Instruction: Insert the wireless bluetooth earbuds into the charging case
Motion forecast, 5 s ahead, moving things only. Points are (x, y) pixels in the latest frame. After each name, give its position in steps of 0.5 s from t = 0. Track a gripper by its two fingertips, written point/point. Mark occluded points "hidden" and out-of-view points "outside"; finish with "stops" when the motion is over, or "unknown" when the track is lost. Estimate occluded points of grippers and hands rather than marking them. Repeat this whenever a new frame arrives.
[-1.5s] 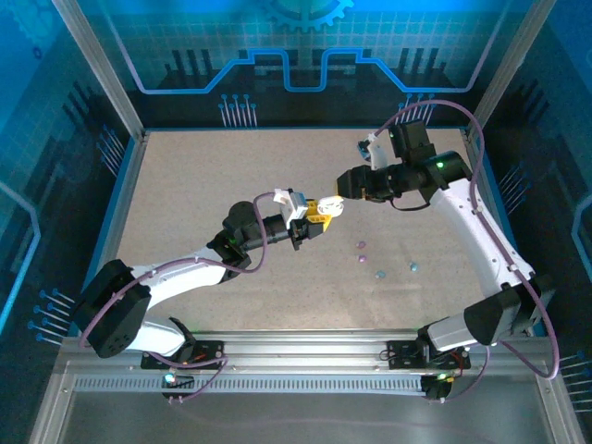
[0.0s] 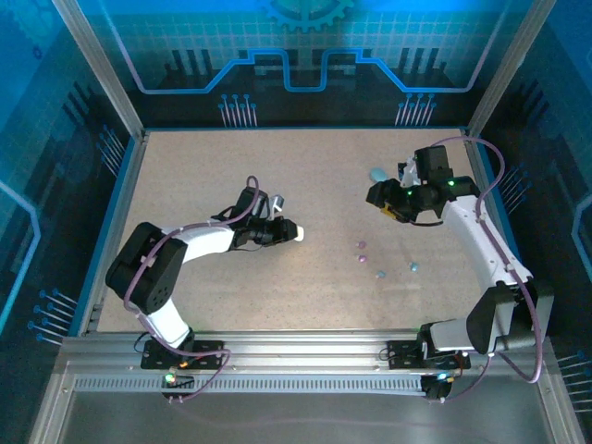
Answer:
pink charging case: hidden hidden hidden hidden (389, 191) (388, 194) (386, 197) (383, 200) stops
robot's left gripper: (292, 235)/(297, 234) (284, 239)/(290, 236) (275, 241)/(287, 238) (262, 228)/(278, 224) (256, 201)/(271, 200) stops
robot's right gripper: (368, 201)/(382, 210) (367, 202)/(381, 211) (367, 203)/(381, 212) (380, 198)/(397, 206) (388, 170)/(402, 176) (379, 175)/(392, 181) (376, 186)/(389, 193) (375, 195)/(391, 200) (373, 202)/(388, 200) (374, 204)/(387, 202) (366, 196)/(376, 194)

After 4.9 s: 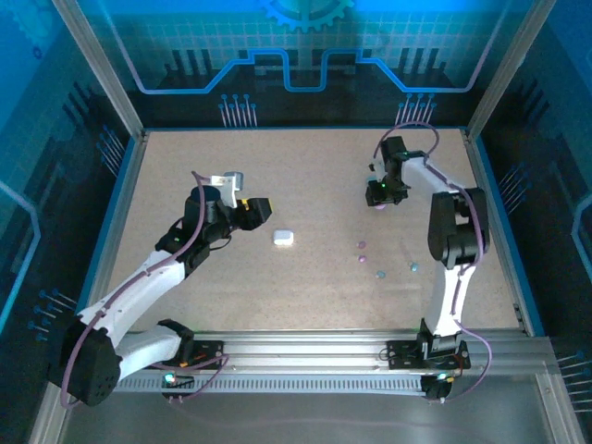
pink charging case: (379, 200) hidden hidden hidden (335, 188) (337, 186) (333, 188) (327, 191) (322, 194) (321, 201) (321, 202)
robot's left gripper: (255, 202)/(270, 201) (278, 169)/(290, 170) (320, 186)/(331, 190) (329, 190)/(334, 191) (326, 184)/(330, 183) (329, 182)/(332, 180) (329, 182)/(332, 180) (325, 182)/(331, 182) (318, 193)/(323, 211) stops
robot's right gripper: (372, 202)/(382, 201) (342, 183)/(351, 174) (326, 201)/(333, 188) (328, 201)/(335, 188) (347, 199)/(363, 181) (337, 197)/(348, 179) (334, 195)/(344, 178) (332, 195)/(338, 182) (328, 201)/(328, 191) (328, 210)/(327, 200) (328, 209)/(328, 199)

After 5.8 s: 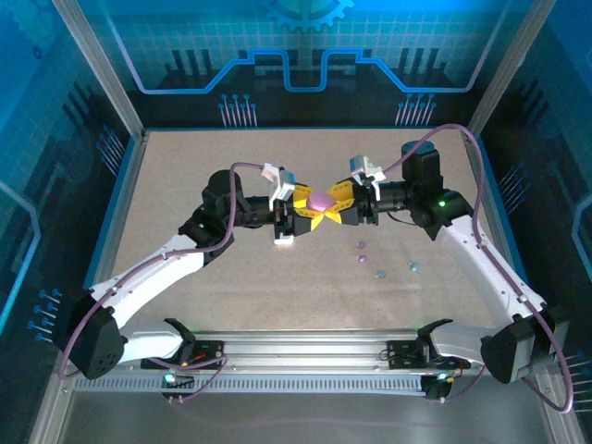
pink charging case: (321, 202) (321, 203) (321, 203) (322, 203) (323, 205) (324, 205) (323, 206) (323, 205) (322, 203) (317, 198) (311, 194)
robot's left gripper: (320, 199)/(322, 214) (320, 201)/(322, 213) (320, 204)/(322, 216) (322, 204)/(324, 215) (324, 206)/(326, 217) (326, 205)/(328, 223) (327, 206)/(329, 223) (328, 209)/(329, 221) (327, 210)/(329, 221) (321, 203)/(325, 213) (314, 197)/(320, 207)
robot's right gripper: (328, 209)/(327, 199) (327, 211)/(327, 200) (333, 200)/(334, 186) (328, 198)/(331, 184) (327, 196)/(327, 192) (326, 195)/(327, 192) (325, 196)/(326, 192) (325, 197)/(326, 193) (330, 189)/(334, 176) (376, 157)/(392, 155) (384, 218)/(395, 224)

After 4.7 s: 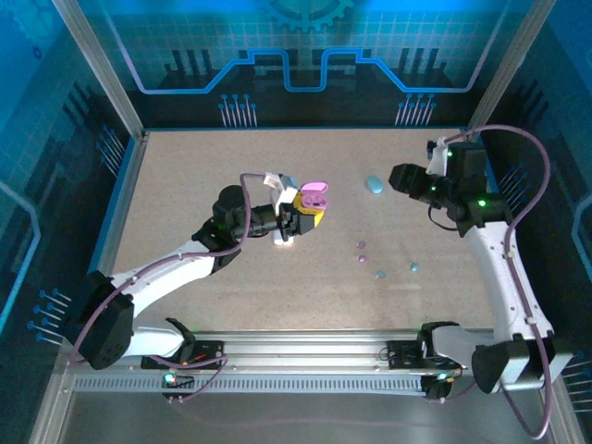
pink earbud: (361, 245) (361, 245) (361, 245) (357, 245) (352, 245) (351, 245) (341, 242) stops
robot's right gripper: (393, 174)/(408, 179) (371, 235)/(382, 240) (358, 242)/(369, 247) (355, 241)/(364, 245) (347, 238)/(356, 242) (347, 240)/(354, 243) (340, 238)/(348, 241) (335, 235)/(345, 237) (335, 236)/(342, 237) stops

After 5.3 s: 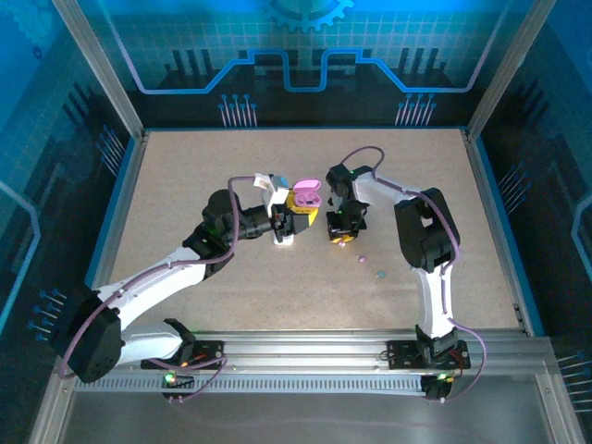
pink charging case: (307, 194) (302, 192) (289, 187) (287, 188) (295, 193) (301, 197) stops
pink earbud: (341, 243) (336, 232) (331, 211) (323, 196) (318, 192) (311, 197) stops
robot's left gripper: (311, 198)/(316, 209) (310, 198)/(316, 208) (289, 190)/(296, 199) (290, 191)/(297, 200) (303, 198)/(308, 209) stops
robot's right gripper: (336, 241)/(342, 240) (336, 240)/(339, 240) (328, 202)/(330, 203) (322, 187)/(322, 190) (315, 185)/(316, 187) (310, 190)/(311, 192) (308, 193)/(310, 194) (308, 194)/(311, 195) (309, 193)/(314, 194) (317, 191)/(324, 190) (378, 214)/(386, 219)

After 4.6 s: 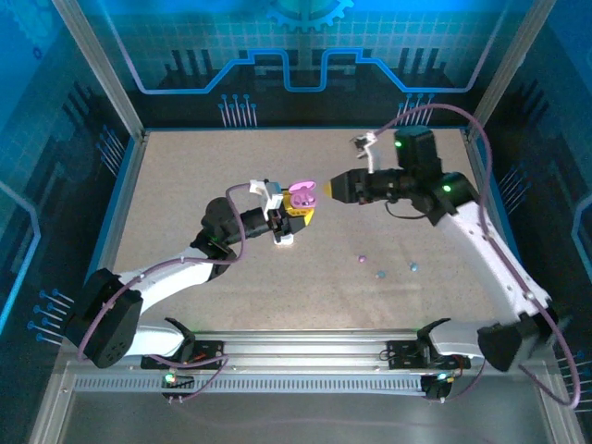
pink earbud: (362, 258) (362, 258) hidden hidden hidden hidden (355, 247) stops
robot's right gripper: (325, 189)/(332, 188) (375, 229)/(383, 235) (359, 258)/(367, 265) (358, 259)/(365, 263) (357, 255)/(363, 259) (356, 243)/(364, 248) (352, 241)/(360, 245) (347, 240)/(355, 243) stops

